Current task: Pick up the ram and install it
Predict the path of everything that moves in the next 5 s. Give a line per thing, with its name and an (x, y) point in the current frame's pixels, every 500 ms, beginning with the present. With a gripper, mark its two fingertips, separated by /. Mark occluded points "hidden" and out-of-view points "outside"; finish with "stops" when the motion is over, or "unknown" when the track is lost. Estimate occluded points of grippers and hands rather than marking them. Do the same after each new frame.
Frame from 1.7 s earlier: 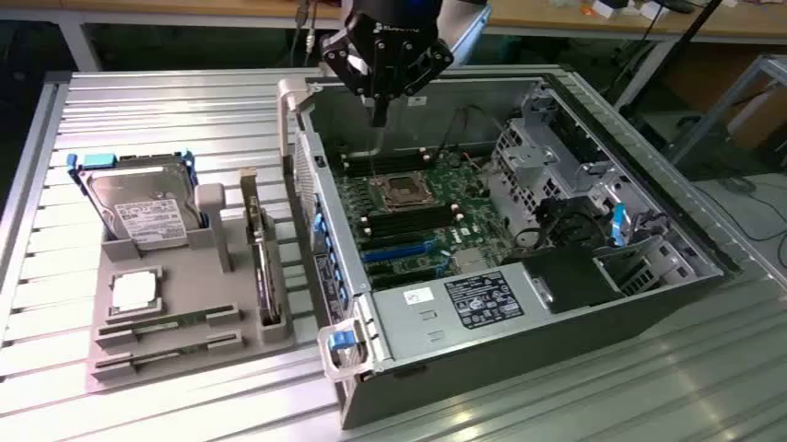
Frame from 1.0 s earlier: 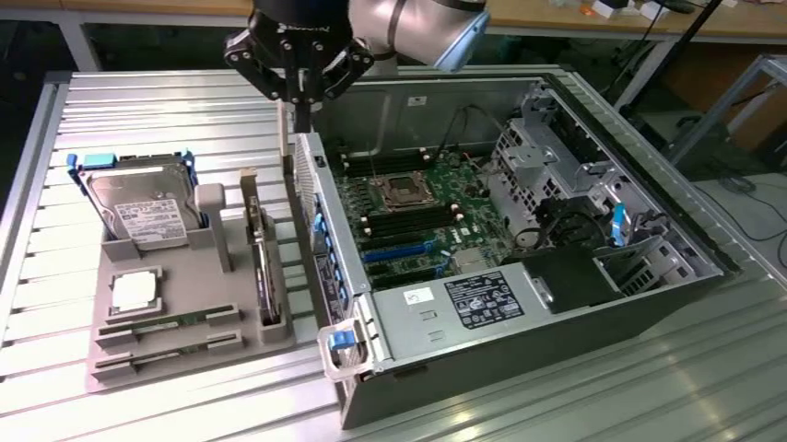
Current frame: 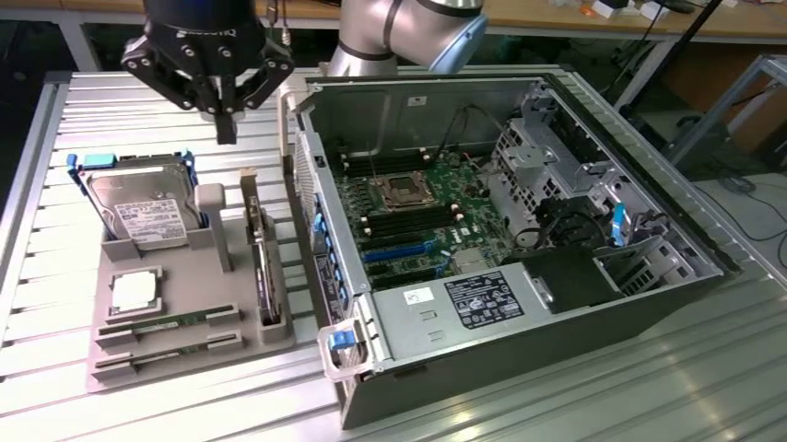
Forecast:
gripper: (226, 138)/(225, 138) (185, 149)/(184, 149) (161, 164)/(160, 164) (153, 185)/(152, 185) (152, 188)/(151, 188) (152, 188)/(151, 188) (152, 188)/(151, 188) (154, 195)/(153, 195) (158, 203)/(157, 203) (161, 216)/(160, 216) (164, 228)/(163, 228)

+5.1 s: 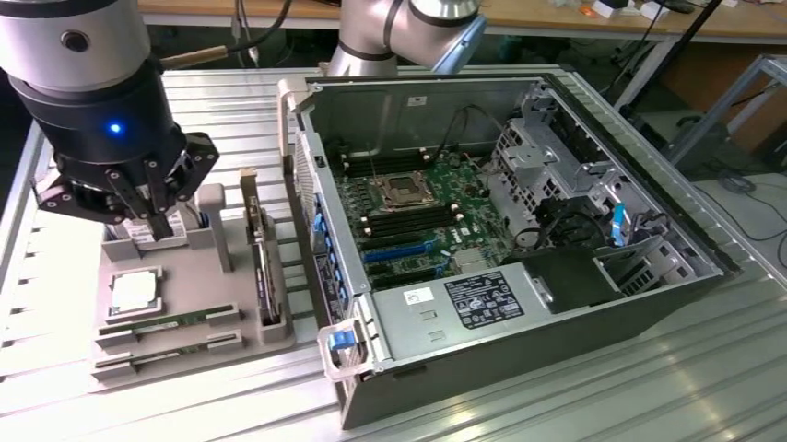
gripper: (164, 230)/(163, 230) (173, 236)/(159, 244) (177, 243)/(159, 256) (178, 249)/(162, 263) (179, 264)/(166, 280) (179, 274)/(167, 290) (179, 278)/(169, 295) (177, 279)/(170, 296) (175, 280)/(170, 297) (173, 283)/(171, 300) (174, 292)/(172, 310)

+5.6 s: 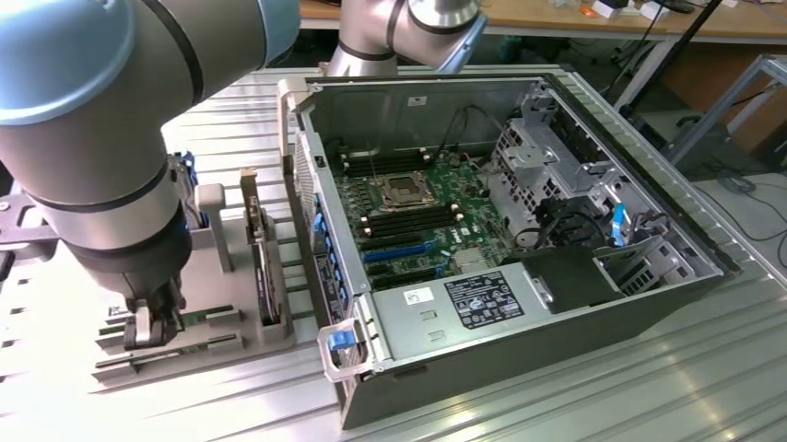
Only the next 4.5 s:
gripper: (173, 314)/(172, 333) (175, 322)/(174, 341) (177, 338)/(176, 357) (176, 339)/(177, 358) (179, 339)/(180, 357) (181, 342)/(182, 360) (181, 342)/(182, 360) (181, 349)/(182, 352) (178, 344)/(178, 347) (168, 328)/(168, 331)

